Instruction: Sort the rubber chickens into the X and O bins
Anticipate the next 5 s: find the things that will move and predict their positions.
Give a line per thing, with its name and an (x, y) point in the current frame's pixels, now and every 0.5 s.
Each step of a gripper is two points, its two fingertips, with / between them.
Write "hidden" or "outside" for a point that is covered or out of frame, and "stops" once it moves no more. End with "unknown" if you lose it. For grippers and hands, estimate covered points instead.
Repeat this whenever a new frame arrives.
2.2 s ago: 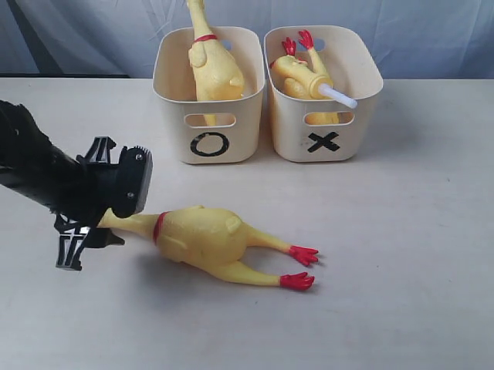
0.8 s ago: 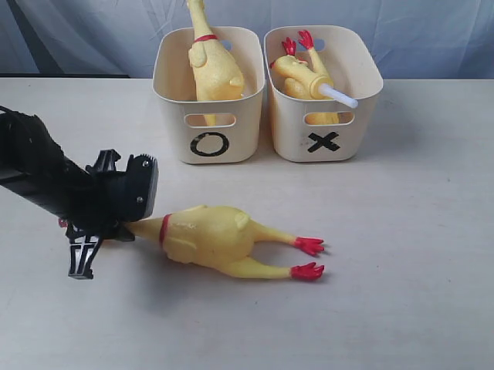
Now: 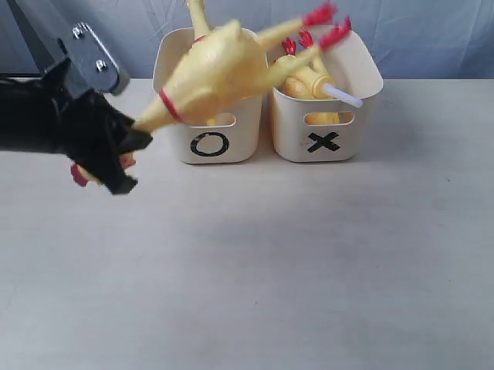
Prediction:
yellow rubber chicken with red collar: (214, 82) (161, 12) (183, 14) (198, 17) (201, 22) (205, 28) (232, 35) stops
robot's left gripper: (155, 130)/(164, 141) outside (201, 13)/(211, 15) (205, 33)/(214, 33) (209, 50)/(218, 50) (209, 75)/(218, 75) (212, 71)/(234, 72) (208, 44)/(231, 46) outside (109, 3)/(110, 4) outside

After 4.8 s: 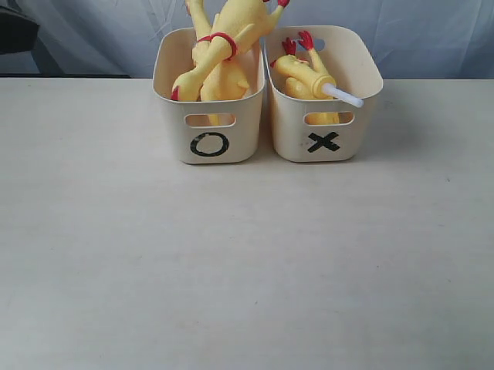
robot's left gripper: (12, 24)/(13, 24) outside outside outside outside outside outside outside stops

